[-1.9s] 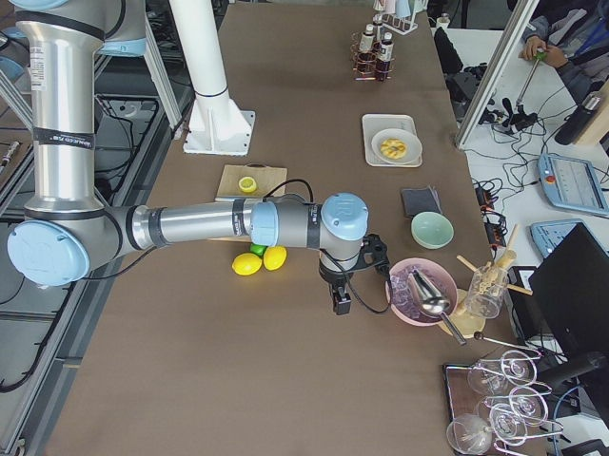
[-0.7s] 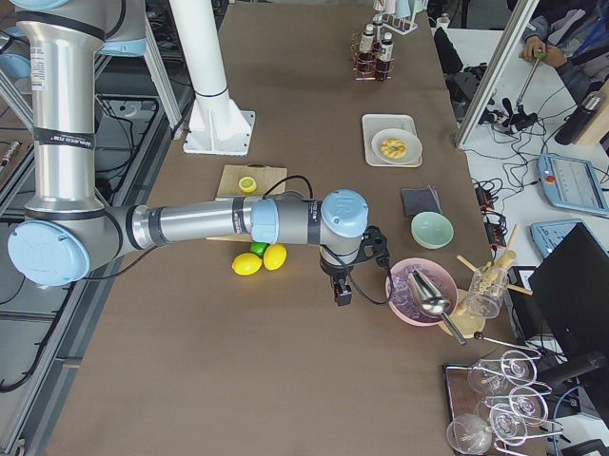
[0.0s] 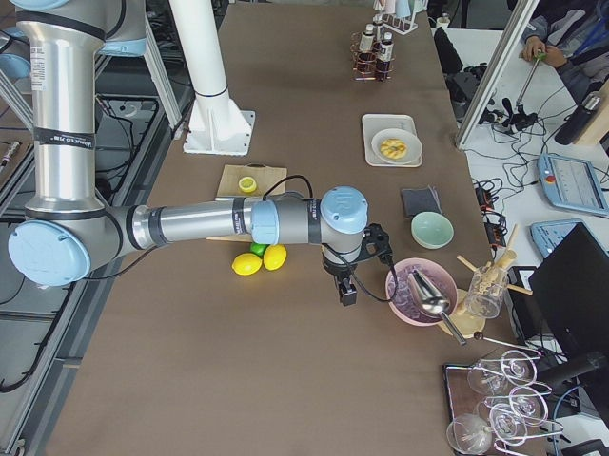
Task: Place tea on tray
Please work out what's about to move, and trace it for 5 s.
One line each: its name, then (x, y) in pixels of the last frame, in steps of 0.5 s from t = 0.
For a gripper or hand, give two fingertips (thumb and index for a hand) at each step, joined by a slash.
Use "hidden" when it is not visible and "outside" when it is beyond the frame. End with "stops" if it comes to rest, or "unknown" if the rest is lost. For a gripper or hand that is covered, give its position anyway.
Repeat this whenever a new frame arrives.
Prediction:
robot's left gripper: outside outside outside outside outside outside (354, 3)/(355, 10) (361, 17)/(363, 26) (366, 23)/(366, 31) (370, 25)/(370, 34) (372, 27)/(372, 35)
robot's right gripper: (333, 268)/(344, 299) (333, 265)/(345, 297) (333, 265)/(344, 297) (333, 265)/(344, 297) (331, 265)/(343, 297) (325, 264)/(336, 296) (323, 264)/(334, 296) stops

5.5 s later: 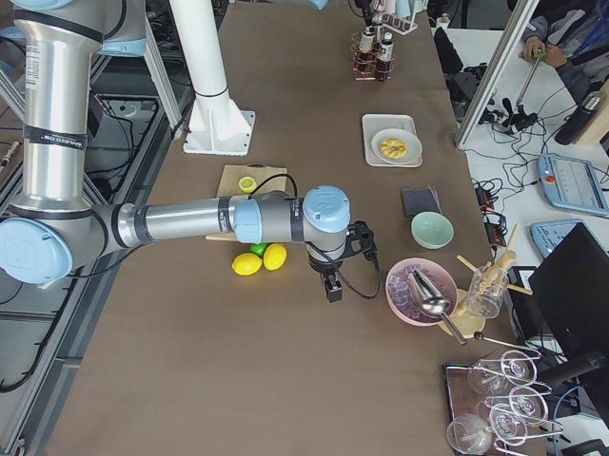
dark tea bottle with white label: (365, 49) (362, 37) (359, 25) (352, 28) (338, 62) (324, 93) (312, 112) (309, 116) stops
robot's left gripper: (373, 29)/(373, 32) (373, 21)/(373, 25) outside/(370, 3) outside (353, 24)/(353, 27) (333, 68)/(333, 72) (320, 89)/(320, 94) (318, 92)/(318, 97) (317, 93)/(317, 97) (317, 92)/(317, 98) (317, 85)/(317, 96)
robot's right gripper: (320, 264)/(331, 296) (320, 263)/(331, 294) (319, 263)/(330, 294) (319, 262)/(330, 293) (319, 262)/(330, 293) (319, 260)/(331, 290) (319, 259)/(331, 290) (319, 259)/(331, 290) (319, 259)/(331, 290) (319, 259)/(331, 289) (321, 251)/(334, 282)

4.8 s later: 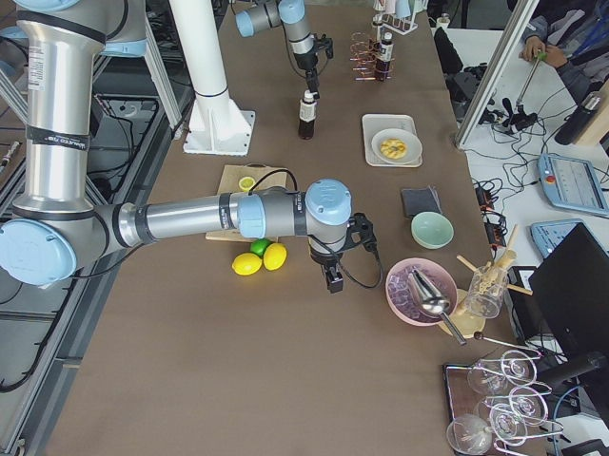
dark tea bottle with white label: (307, 116) (307, 116) (307, 116) (307, 116) (307, 116) (307, 115) (307, 114) (306, 113) (325, 107) (350, 99) (372, 99)
robot's left gripper: (317, 87)/(317, 98) (328, 68)/(328, 78) (348, 37)/(347, 46) (356, 18)/(353, 27) (359, 14)/(356, 23) (361, 15)/(358, 24) (361, 15)/(358, 24) (361, 17)/(358, 25) (361, 16)/(358, 24) (355, 1)/(352, 9) outside/(349, 2)
robot's right gripper: (320, 256)/(332, 286) (333, 221)/(344, 250) (338, 139)/(344, 164) (315, 93)/(318, 113) (304, 90)/(305, 107) (305, 87)/(306, 103) (307, 90)/(307, 101) (307, 93)/(307, 99) (314, 83)/(314, 89) (344, 74)/(344, 80) (381, 71)/(381, 76)

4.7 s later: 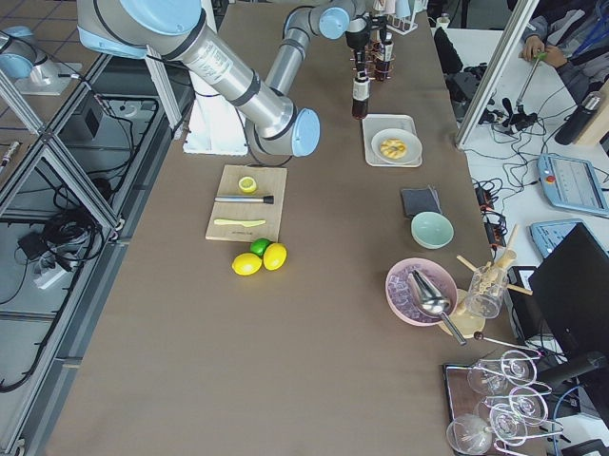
dark tea bottle with white label: (361, 96) (380, 101) (391, 105) (391, 106) (391, 106) (391, 106) hidden hidden hidden (391, 106) (391, 106)
metal reacher stick with green handle: (530, 77) (530, 77) (530, 77) (530, 77) (530, 77) (530, 77) (529, 76) (527, 76) (529, 71) (535, 65) (533, 65)
hand on the right: (545, 48)/(540, 57) (545, 48)/(540, 57) (545, 48)/(540, 57) (545, 48)/(540, 57) (545, 48)/(540, 57) (545, 48)/(540, 57) (562, 35)/(557, 41) (590, 16)/(584, 14) (604, 6)/(599, 0) outside outside
robot's left gripper: outside/(350, 4) outside/(349, 2) outside/(349, 2) outside/(348, 2) outside/(348, 2) outside/(348, 2) outside/(347, 1) outside outside outside outside
robot's right gripper: (360, 72)/(360, 77) (390, 74)/(389, 79) (397, 82)/(396, 87) (397, 83)/(396, 88) (396, 83)/(396, 89) (396, 75)/(396, 88) (391, 70)/(392, 85) (385, 108)/(391, 126) (367, 181)/(379, 203) (326, 260)/(340, 289) (317, 285)/(331, 316)

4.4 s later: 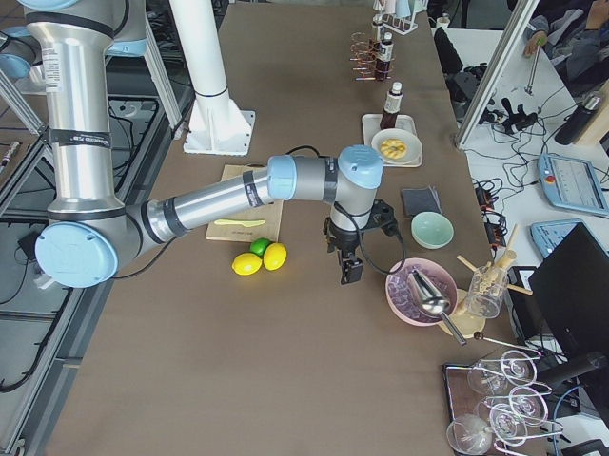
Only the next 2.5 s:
robot's right gripper: (330, 254)/(344, 283) (317, 282)/(330, 313) (321, 289)/(336, 320) stops

